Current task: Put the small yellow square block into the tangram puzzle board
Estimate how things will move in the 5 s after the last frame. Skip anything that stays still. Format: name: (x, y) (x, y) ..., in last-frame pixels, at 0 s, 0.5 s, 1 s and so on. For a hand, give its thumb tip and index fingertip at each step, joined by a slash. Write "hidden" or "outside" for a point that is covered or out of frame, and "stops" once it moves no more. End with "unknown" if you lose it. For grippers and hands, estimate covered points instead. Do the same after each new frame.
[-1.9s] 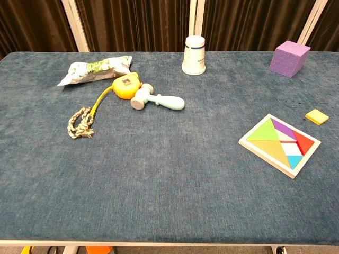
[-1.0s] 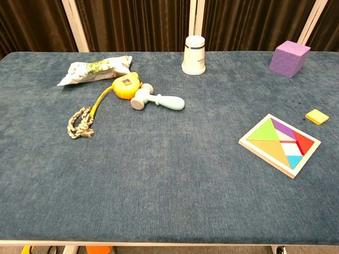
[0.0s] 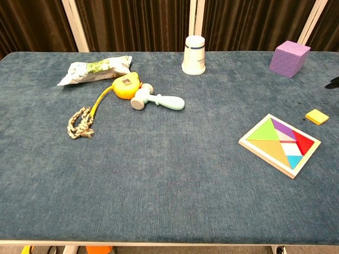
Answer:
small yellow square block: (317, 117) (317, 117) (317, 117) (320, 120) (323, 117) (318, 119) (300, 138) (297, 147) (291, 146) stops
five-fingered robot hand: (338, 121)/(325, 87) (334, 127)/(303, 94) (335, 128)/(310, 106) (334, 127)/(315, 111) (335, 123)/(318, 110) (332, 121)/(310, 111) (315, 138)/(290, 131) (310, 144)/(286, 140) (310, 144)/(257, 121) (326, 134)/(279, 92) (337, 141)/(328, 130)

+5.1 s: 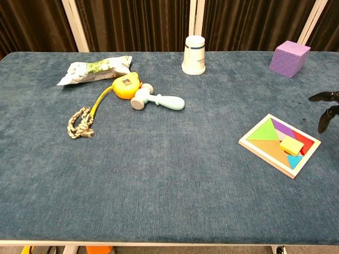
five-fingered robot hand: (338, 143)/(338, 140) (338, 146)/(338, 142) (337, 144)/(333, 142) (329, 145)/(326, 143) (321, 146)/(318, 143) (318, 148)/(315, 146) (325, 158)/(322, 156) (328, 166)/(325, 163) (331, 161)/(327, 159) (331, 156)/(328, 154) (317, 155)/(314, 153)

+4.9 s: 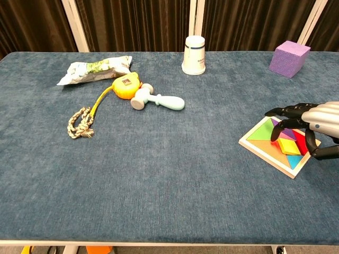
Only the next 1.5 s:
five-fingered robot hand: (316, 155)/(313, 152) (324, 157)/(320, 155) (331, 152)/(327, 150) outside

